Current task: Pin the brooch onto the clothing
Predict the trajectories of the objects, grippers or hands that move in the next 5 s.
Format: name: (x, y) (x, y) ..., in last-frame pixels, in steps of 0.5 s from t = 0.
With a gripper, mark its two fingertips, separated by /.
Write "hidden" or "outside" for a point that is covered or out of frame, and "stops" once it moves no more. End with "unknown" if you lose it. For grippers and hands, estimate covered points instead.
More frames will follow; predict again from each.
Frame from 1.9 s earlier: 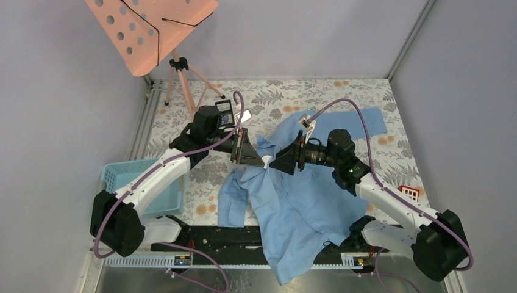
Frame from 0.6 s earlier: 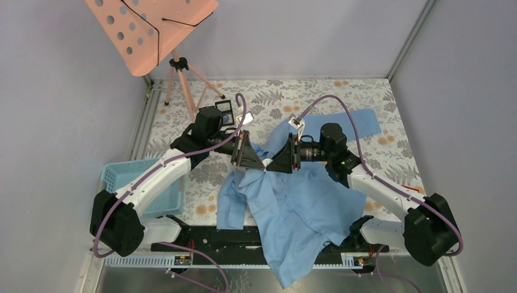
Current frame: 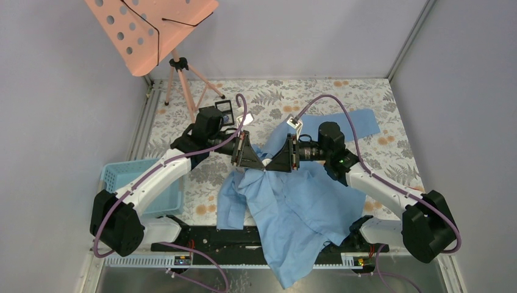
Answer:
robot's left gripper: (265, 167)/(265, 168) (265, 166)/(265, 167) (265, 165)/(265, 166) (265, 164)/(265, 164) (262, 158)/(262, 159) (236, 157)/(237, 157) (232, 162)/(242, 170) (233, 154)/(255, 168) (228, 122)/(254, 128) (214, 117)/(235, 117) (218, 120)/(232, 119)
robot's right gripper: (266, 167)/(267, 164) (266, 166)/(267, 163) (266, 164)/(268, 162) (267, 162)/(269, 160) (272, 160)/(279, 157) (289, 166)/(301, 161) (298, 167)/(312, 164) (303, 167)/(318, 164) (306, 165)/(321, 163) (312, 167)/(328, 166) (312, 166)/(329, 166)

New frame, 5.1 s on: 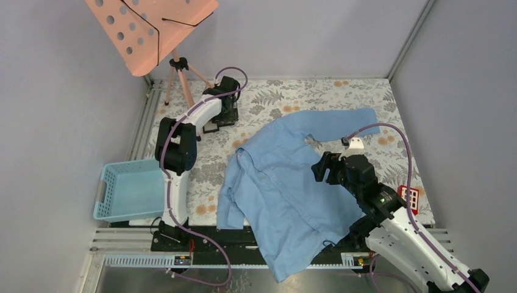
robot's left gripper: (218, 123)/(231, 121) (221, 115)/(232, 113) (220, 118)/(231, 116) (219, 120)/(230, 118) (218, 120)/(230, 118) (220, 120)/(228, 119) (218, 120)/(226, 118) (232, 134)/(241, 133) (259, 142)/(268, 144) (264, 152)/(272, 156) (270, 161)/(278, 168)
robot's right gripper: (312, 166)/(329, 166) (313, 168)/(330, 168) (313, 168)/(331, 168) (314, 169)/(331, 169) (314, 169)/(331, 169) (314, 169)/(332, 169) (315, 170)/(332, 170) (315, 171)/(332, 171) (310, 174)/(329, 175) (305, 167)/(321, 171) (293, 158)/(301, 163)

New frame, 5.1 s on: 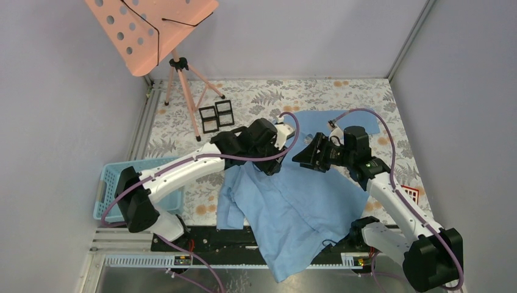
robot's left gripper: (271, 162)/(279, 169) (276, 167)/(282, 175) (276, 168)/(283, 175) (276, 168)/(283, 175) (276, 168)/(283, 175) (268, 160)/(284, 180) (271, 163)/(284, 184) (272, 164)/(282, 181) (274, 169)/(279, 176) (276, 172)/(276, 172) (275, 170)/(276, 171)
robot's right gripper: (293, 159)/(300, 164) (286, 161)/(291, 166) (283, 166)/(287, 169) (282, 167)/(284, 169) (282, 169)/(282, 169) (285, 172)/(285, 172) (289, 171)/(289, 171) (288, 170)/(288, 170) (284, 170)/(284, 170) (280, 166)/(282, 169) (296, 158)/(299, 164)

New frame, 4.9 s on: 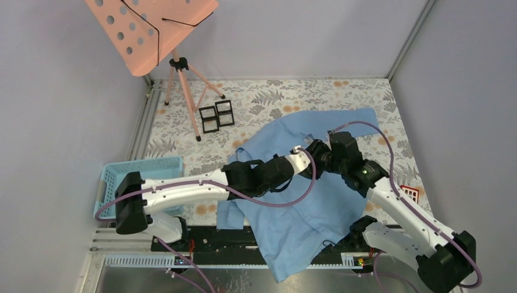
white round brooch: hidden hidden (288, 171) (287, 171) (286, 171) (287, 169) (291, 162) (295, 156) stops
robot's left gripper: (276, 171)/(276, 172) (280, 170)/(280, 171) (285, 174)/(285, 175) (285, 174)/(285, 175) (285, 175)/(285, 175) (284, 163)/(288, 179) (268, 156)/(278, 167) (286, 161)/(293, 165) (291, 159)/(293, 160) stops
robot's right gripper: (287, 162)/(290, 167) (301, 157)/(308, 163) (294, 164)/(294, 162) (294, 169)/(294, 168) (292, 170)/(292, 169) (292, 167)/(292, 167) (300, 160)/(300, 160) (300, 155)/(300, 155) stops

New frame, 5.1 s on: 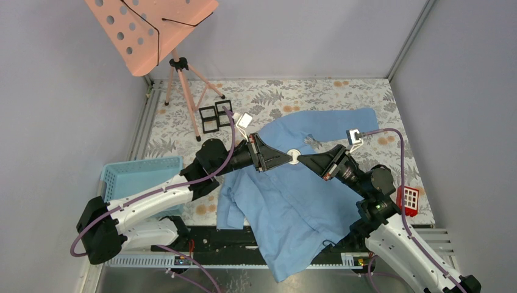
white round brooch: (293, 156) (294, 158) (294, 158) (295, 156) (289, 153) (287, 165) (287, 170) stops
robot's left gripper: (291, 156)/(292, 157) (290, 156)/(292, 156) (290, 157)/(290, 157) (290, 158)/(290, 158) (286, 150)/(287, 151) (285, 167)/(285, 167) stops
robot's right gripper: (298, 156)/(298, 156) (298, 157)/(298, 157) (298, 157)/(298, 157) (297, 161)/(297, 161) (298, 166)/(301, 162) (293, 166)/(297, 163) (287, 169)/(290, 167) (284, 169)/(287, 168) (285, 169)/(286, 168) (286, 172)/(293, 168) (298, 172)/(304, 167)

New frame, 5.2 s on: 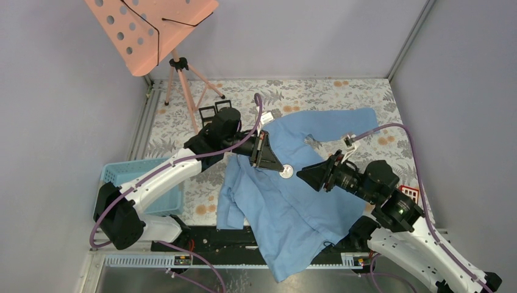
robot's right gripper: (296, 172)/(302, 168) (287, 174)/(290, 173) (294, 174)/(298, 172) (289, 176)/(292, 173) (287, 176)/(289, 175) (287, 176)/(287, 176) (288, 172)/(288, 172) stops

